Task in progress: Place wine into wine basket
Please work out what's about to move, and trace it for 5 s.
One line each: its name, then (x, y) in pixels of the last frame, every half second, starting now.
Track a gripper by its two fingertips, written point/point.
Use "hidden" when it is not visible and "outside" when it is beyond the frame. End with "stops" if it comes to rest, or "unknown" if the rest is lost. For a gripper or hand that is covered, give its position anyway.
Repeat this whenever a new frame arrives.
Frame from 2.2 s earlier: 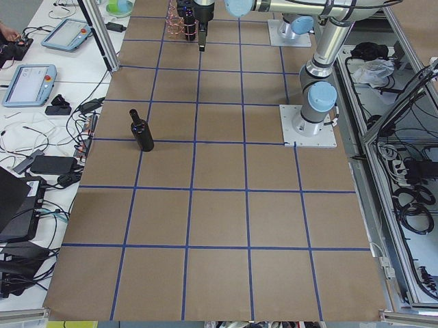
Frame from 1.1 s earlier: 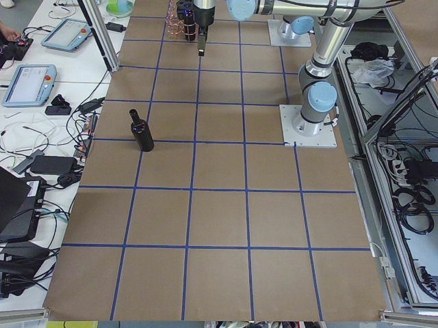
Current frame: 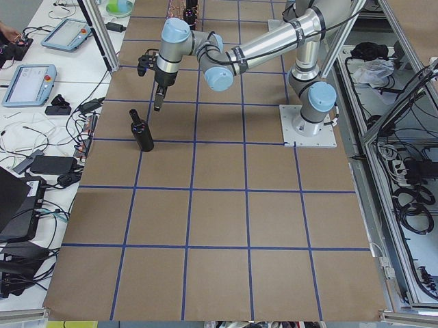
dark wine bottle: (142, 133) (142, 133) (142, 133) (142, 133) (142, 133) (142, 133) (142, 134) (145, 128) (153, 114) (176, 88) (191, 70)
robot's left gripper: (157, 110)/(161, 95) (151, 126)/(154, 112) (140, 123)/(144, 108) (136, 123)/(141, 109) (131, 120)/(137, 107) (130, 120)/(135, 108) (131, 119)/(135, 112) (132, 117)/(135, 112) (148, 92)/(150, 86) (179, 68)/(178, 63) (189, 49)/(188, 44)

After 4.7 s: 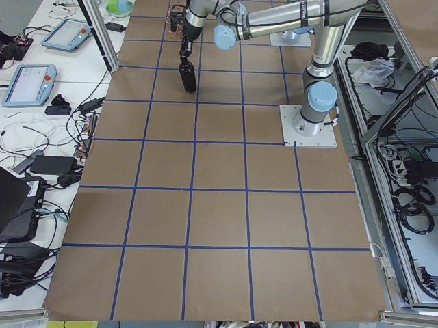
dark wine bottle: (188, 75) (194, 66) (199, 60) (200, 61) stops
robot's left gripper: (184, 56)/(184, 51) (193, 44)/(193, 40) (197, 43)/(196, 39) (199, 43)/(198, 39) (199, 44)/(198, 40) (198, 45)/(197, 41) (199, 46)/(196, 39) (196, 41)/(194, 32) (192, 41)/(192, 31) (197, 48)/(200, 36) (200, 52)/(204, 39)
robot's right gripper: (211, 5)/outside (211, 5)/outside (210, 5)/outside (205, 3)/outside (205, 4)/outside (205, 5)/outside (204, 5)/outside (203, 3)/outside (202, 5)/outside (202, 19)/(203, 9) (203, 33)/(205, 23)

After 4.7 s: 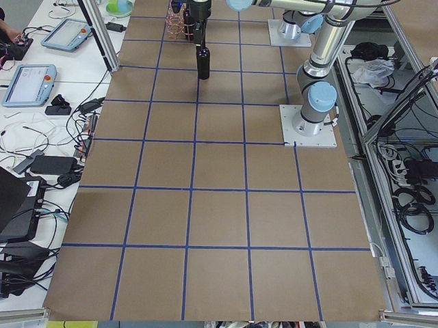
dark wine bottle: (203, 61) (203, 61) (203, 61) (203, 61) (203, 61) (203, 62) (203, 59) (199, 39) hidden hidden hidden
robot's left gripper: (200, 51)/(203, 38) (202, 51)/(206, 37) (208, 56)/(211, 43) (209, 56)/(212, 42) (210, 59)/(213, 45) (210, 58)/(213, 44) (211, 57)/(214, 43) (206, 56)/(207, 42) (204, 51)/(206, 38) stops
robot's right gripper: (202, 27)/(203, 17) (204, 39)/(205, 29) (203, 48)/(204, 38) (203, 50)/(205, 42) (204, 50)/(204, 45) (205, 50)/(205, 46) (203, 44)/(203, 40) (200, 22)/(200, 18) outside outside outside

